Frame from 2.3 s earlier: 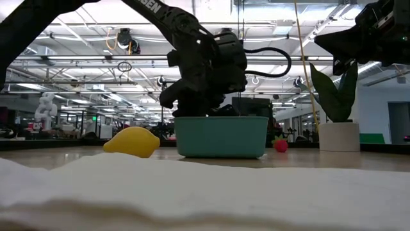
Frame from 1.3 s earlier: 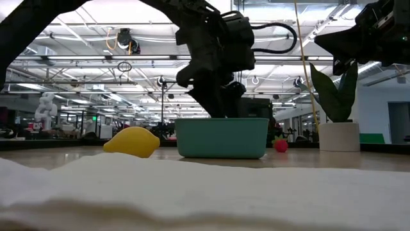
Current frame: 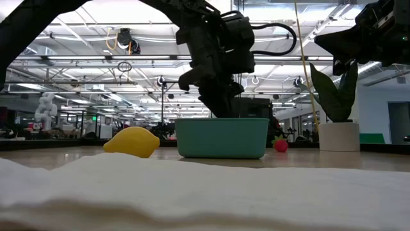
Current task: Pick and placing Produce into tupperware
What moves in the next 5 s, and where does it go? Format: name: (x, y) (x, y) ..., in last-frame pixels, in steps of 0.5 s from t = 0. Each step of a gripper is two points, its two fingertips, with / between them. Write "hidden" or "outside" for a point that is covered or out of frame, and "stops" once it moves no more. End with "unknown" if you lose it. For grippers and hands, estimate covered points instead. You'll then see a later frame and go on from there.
robot's left gripper: (231, 127)/(231, 127) (211, 87)/(211, 87) (191, 31)/(191, 31) (167, 8)/(167, 8) outside outside outside (136, 10)/(136, 10) (126, 3)/(126, 3) outside (104, 16)/(103, 16)

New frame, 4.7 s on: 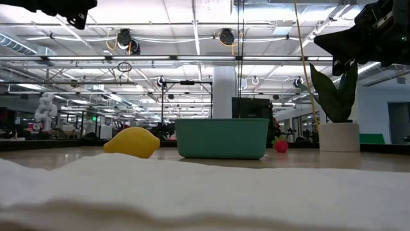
robot's left gripper: (97, 5)/(97, 4) (110, 23)/(109, 23) (111, 32)/(110, 31) (108, 43)/(108, 42) (107, 52)/(107, 52) stops
robot's right gripper: (317, 53)/(317, 53) (317, 53)/(317, 53) (317, 53)/(317, 53) (316, 55)/(316, 55) (315, 57)/(315, 57) (311, 51)/(311, 51) (298, 51)/(298, 51) (281, 42)/(281, 42) (269, 41)/(269, 41) (259, 57)/(259, 57) (261, 73)/(261, 73)

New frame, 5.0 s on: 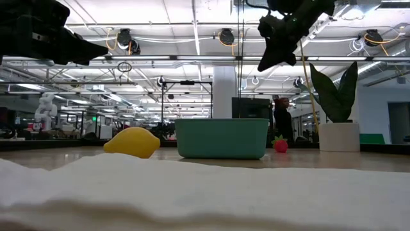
robot's left gripper: (107, 51)/(107, 51) (107, 51)/(107, 51) (107, 51)/(107, 51) (107, 52)/(107, 52) (108, 51)/(107, 51) (108, 52)/(108, 52) (108, 52)/(108, 52) (108, 53)/(108, 53) (108, 56)/(107, 55) (107, 60)/(106, 60) (106, 62)/(106, 62)
robot's right gripper: (261, 73)/(261, 73) (268, 88)/(268, 88) (273, 104)/(273, 104) (278, 113)/(278, 113) (274, 104)/(274, 104) (278, 97)/(278, 97) (274, 96)/(275, 98) (273, 95)/(282, 101) (283, 130)/(291, 133) (273, 141)/(282, 142) (276, 142)/(286, 142)

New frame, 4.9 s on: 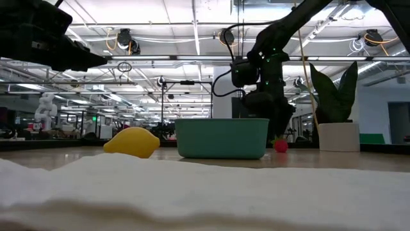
red toy strawberry: (281, 144) (281, 144) (281, 145) (281, 145) (279, 145) (275, 139) (267, 126) (259, 111) (261, 91) (258, 76) (245, 70)
robot's right gripper: (273, 142)/(283, 142) (281, 153)/(290, 153) (278, 156)/(286, 156) (277, 156)/(285, 156) (278, 156)/(282, 155) (275, 148)/(280, 149) (265, 131)/(269, 133) (261, 119)/(264, 121) (262, 91)/(265, 95) (261, 81)/(263, 86) (241, 70)/(243, 77)

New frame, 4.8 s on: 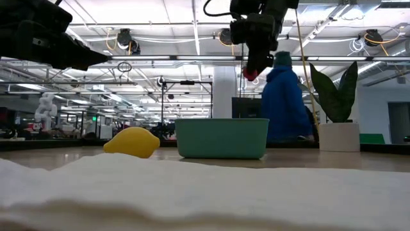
red toy strawberry: (250, 73) (238, 66) (230, 68) (231, 76) (233, 89) (234, 110) (237, 119) hidden hidden hidden hidden
robot's right gripper: (250, 77)/(252, 82) (233, 63)/(234, 71) (230, 73)/(230, 81) (232, 83)/(231, 91) (229, 92)/(226, 99) (234, 119)/(230, 125) (239, 126)/(234, 132) (242, 141)/(238, 146) (241, 145)/(237, 149) stops

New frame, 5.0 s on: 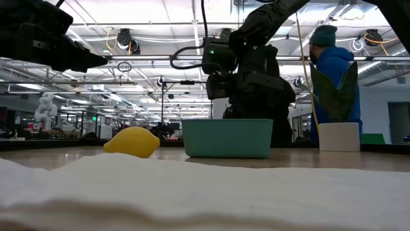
robot's right gripper: (242, 147)/(237, 150) (242, 145)/(237, 149) (241, 148)/(236, 150) (245, 150)/(240, 152) (246, 149)/(240, 152) (250, 148)/(244, 152) (249, 143)/(243, 147) (245, 136)/(239, 139) stops

